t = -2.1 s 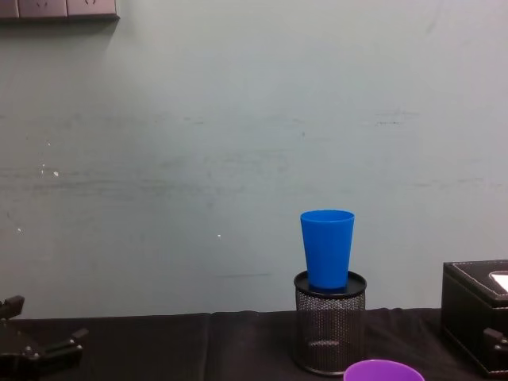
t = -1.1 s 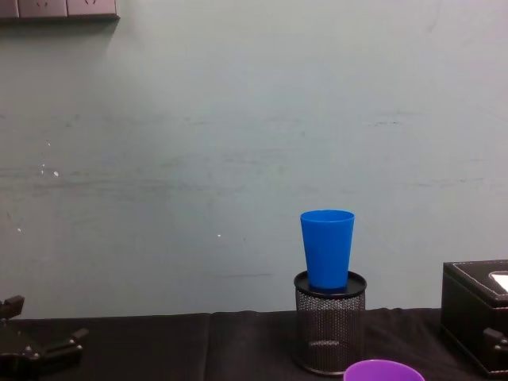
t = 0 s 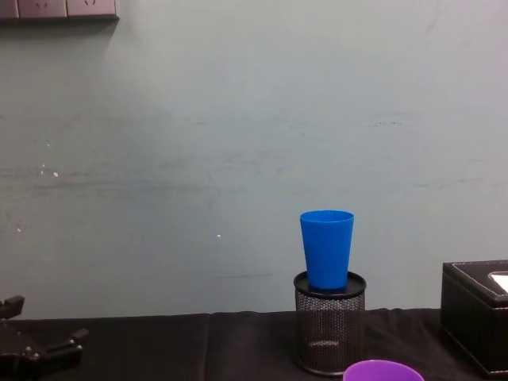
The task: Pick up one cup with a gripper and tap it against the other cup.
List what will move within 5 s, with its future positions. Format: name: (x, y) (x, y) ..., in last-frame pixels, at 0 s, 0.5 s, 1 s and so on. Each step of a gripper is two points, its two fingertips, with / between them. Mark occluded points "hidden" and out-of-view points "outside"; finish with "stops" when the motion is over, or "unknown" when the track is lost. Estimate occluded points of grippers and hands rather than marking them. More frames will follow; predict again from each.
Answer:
purple plastic cup: (383, 375) (383, 375) (383, 375) (383, 375) (384, 374) (384, 374) (383, 375) (384, 374) (383, 371) (380, 346) (378, 301)
robot's right gripper: outside outside outside outside outside/(413, 375) outside/(400, 369) outside/(389, 370) outside/(388, 369) outside/(383, 372) (340, 343)/(373, 316) (337, 272)/(370, 250)

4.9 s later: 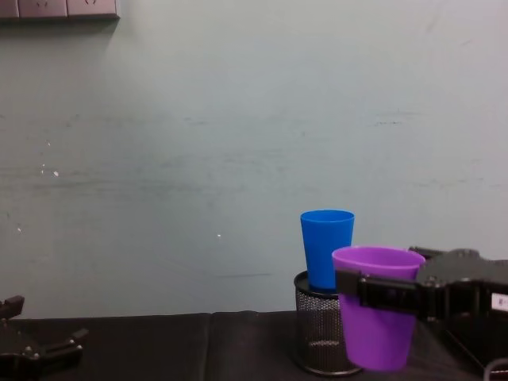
purple plastic cup: (378, 306) (378, 297) (378, 292) (378, 291) (377, 291) (377, 291) (377, 291) (377, 291) (369, 288) (361, 286) (350, 270)
robot's right gripper: (337, 279)/(371, 257) (337, 265)/(370, 244) (337, 266)/(370, 244) (337, 266)/(370, 245) (337, 266)/(370, 245) (337, 266)/(370, 245) (337, 266)/(370, 245) (337, 266)/(370, 245) (337, 266)/(370, 245) (323, 261)/(358, 243) (311, 238)/(346, 227)

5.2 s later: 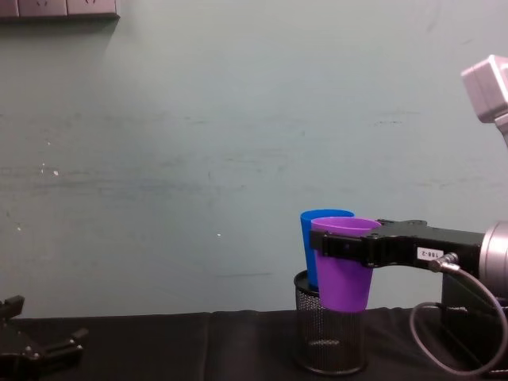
purple plastic cup: (345, 263) (345, 260) (343, 251) (340, 243) (337, 236) stops
robot's right gripper: (312, 238)/(346, 227) (313, 237)/(347, 226) (312, 228)/(346, 218) (309, 220)/(343, 210) (306, 213)/(340, 204) stops

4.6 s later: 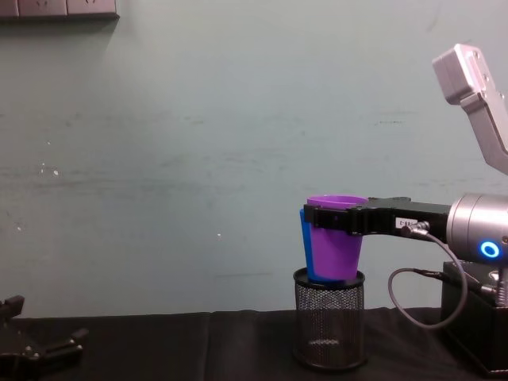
purple plastic cup: (337, 236) (337, 236) (337, 236) (337, 236) (337, 236) (337, 236) (336, 236) (335, 239) (349, 255) (365, 272) (387, 314)
robot's right gripper: (306, 213)/(340, 205) (306, 213)/(340, 205) (306, 213)/(340, 205) (306, 213)/(340, 205) (306, 213)/(340, 205) (306, 213)/(340, 205) (306, 213)/(340, 205) (305, 216)/(338, 207) (308, 222)/(343, 212) (328, 245)/(362, 229) (350, 290)/(383, 266)

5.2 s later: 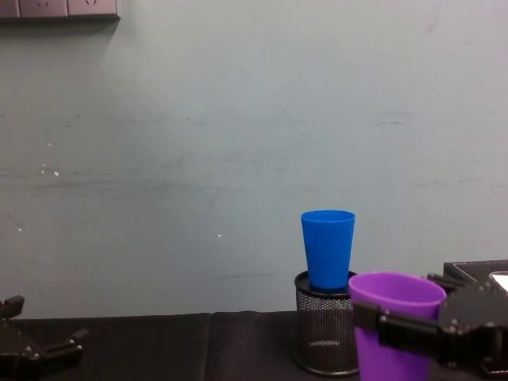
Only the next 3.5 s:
purple plastic cup: (395, 331) (392, 362) (385, 370) (381, 373) (379, 376) stops
robot's right gripper: (356, 312)/(388, 285) (352, 372)/(386, 338) outside/(381, 359) outside/(377, 368) outside/(383, 364) (341, 378)/(389, 333) (416, 292)/(479, 274) (451, 330)/outside

